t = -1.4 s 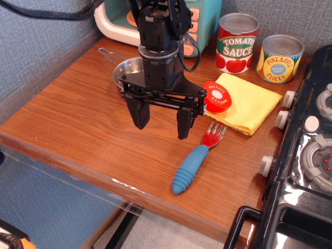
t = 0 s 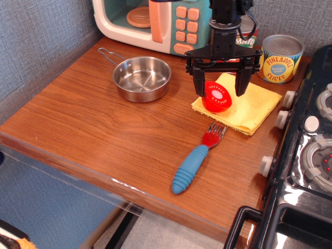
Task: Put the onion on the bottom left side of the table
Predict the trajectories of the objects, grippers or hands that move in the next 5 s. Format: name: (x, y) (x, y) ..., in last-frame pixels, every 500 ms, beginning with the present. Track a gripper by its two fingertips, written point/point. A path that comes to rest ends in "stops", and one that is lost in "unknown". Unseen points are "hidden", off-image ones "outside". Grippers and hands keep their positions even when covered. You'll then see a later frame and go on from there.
red toy tomato half: (216, 97) (215, 99) (215, 101) (206, 96) (164, 95) (136, 102) (107, 110) (78, 111) (64, 110) (64, 115) (62, 120)
black robot gripper: (200, 95)/(239, 95) (198, 103)/(232, 103) (198, 107)/(228, 108) (190, 102)/(219, 102) (149, 102)/(177, 102) (120, 110)/(148, 109) (91, 119)/(120, 117) (63, 122)/(91, 117) (50, 121)/(77, 115) (47, 120)/(80, 114) (49, 107)/(87, 102)

